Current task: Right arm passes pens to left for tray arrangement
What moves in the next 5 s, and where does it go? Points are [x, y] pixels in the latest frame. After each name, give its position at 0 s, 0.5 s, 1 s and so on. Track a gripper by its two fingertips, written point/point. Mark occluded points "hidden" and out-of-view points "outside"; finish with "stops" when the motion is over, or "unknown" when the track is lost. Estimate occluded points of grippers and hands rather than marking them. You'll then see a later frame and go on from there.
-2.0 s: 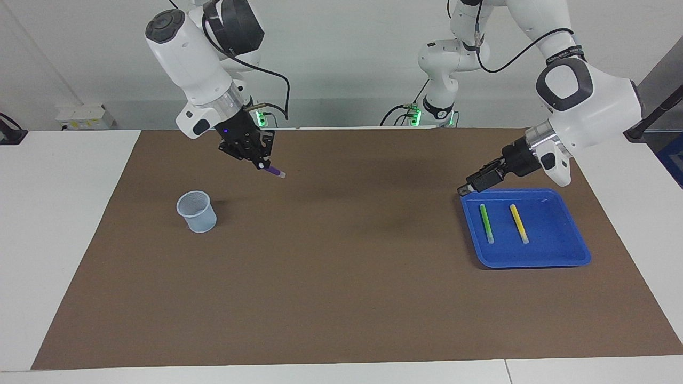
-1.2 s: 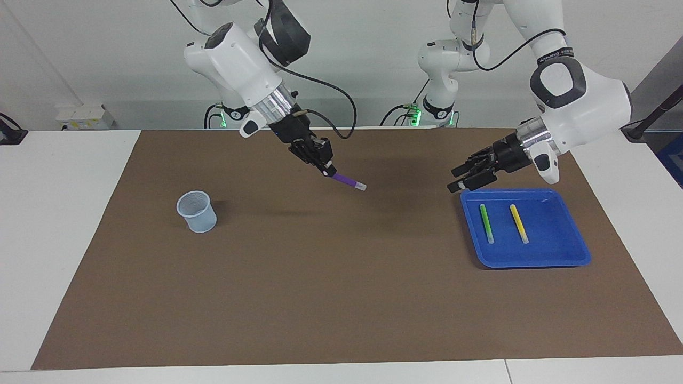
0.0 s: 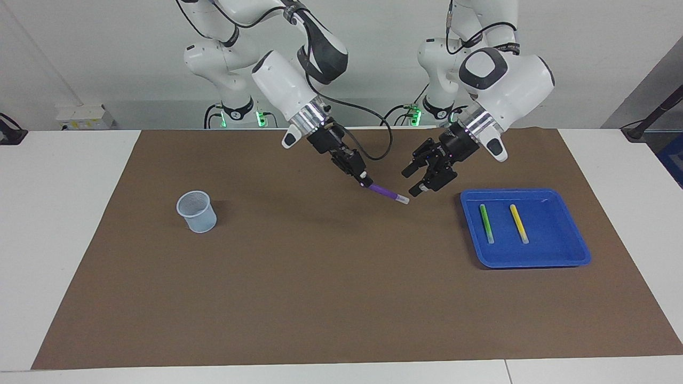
purple pen: [384, 192] [384, 193] [384, 193] [384, 193] [384, 193] [383, 192] [382, 192] [381, 191] [383, 186] [411, 180] [451, 174]
robot's left gripper: [413, 194]/[405, 176] [397, 196]/[386, 179] [390, 195]/[378, 178] [389, 196]/[377, 180] [384, 198]/[373, 185] [382, 198]/[375, 189] [380, 196]/[377, 193] [378, 195]/[375, 191] [379, 190]/[377, 186] [404, 183]/[405, 180] [441, 174]/[444, 173]
robot's right gripper: [367, 185]/[370, 185] [366, 185]/[369, 186] [366, 185]/[369, 186] [366, 185]/[369, 186] [366, 186]/[369, 186] [366, 186]/[369, 186] [365, 187]/[367, 187] [363, 186]/[369, 187] [353, 182]/[367, 183] [323, 188]/[345, 185] [297, 183]/[326, 178]

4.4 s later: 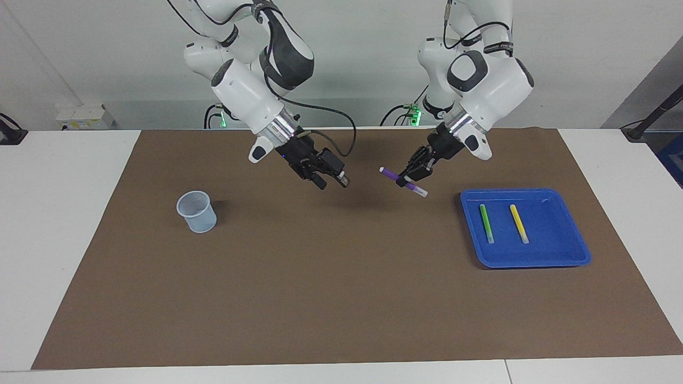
purple pen: [403, 181] [443, 176] [480, 171] [509, 174] [527, 184] [534, 197] [539, 209] [540, 217] stops
robot's left gripper: [399, 185]/[399, 182] [433, 176]/[435, 174] [476, 171]/[480, 171] [506, 172]/[511, 172] [522, 183]/[527, 183] [530, 196]/[535, 196] [534, 211]/[539, 211] [534, 218]/[539, 218] [535, 221]/[542, 220] [531, 220]/[557, 219] [541, 218]/[568, 216]
robot's right gripper: [327, 187]/[348, 185] [302, 186]/[331, 180] [274, 163]/[305, 159] [243, 135]/[276, 129] [210, 129]/[245, 124] [181, 153]/[219, 149] [172, 155]/[210, 150] [176, 148]/[215, 145] [177, 147]/[217, 145] [179, 149]/[218, 147] [181, 150]/[220, 149]

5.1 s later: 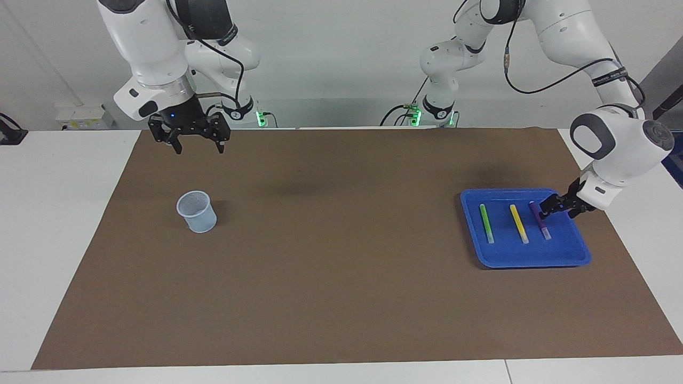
robot's left gripper: [543, 218]/[571, 216] [550, 219]/[578, 216] [537, 217]/[566, 212] [526, 209]/[558, 205] [525, 188]/[558, 185] [522, 176]/[555, 173] [519, 175]/[553, 172] [515, 175]/[550, 172] [518, 173]/[552, 170] [527, 175]/[563, 171] [528, 171]/[564, 167]
robot's right gripper: [182, 151]/[220, 150] [179, 152]/[218, 151] [141, 156]/[179, 160] [132, 155]/[170, 160] [160, 156]/[199, 157] [158, 156]/[197, 157] [153, 155]/[192, 157] [155, 155]/[193, 157] [141, 159]/[181, 160] stops

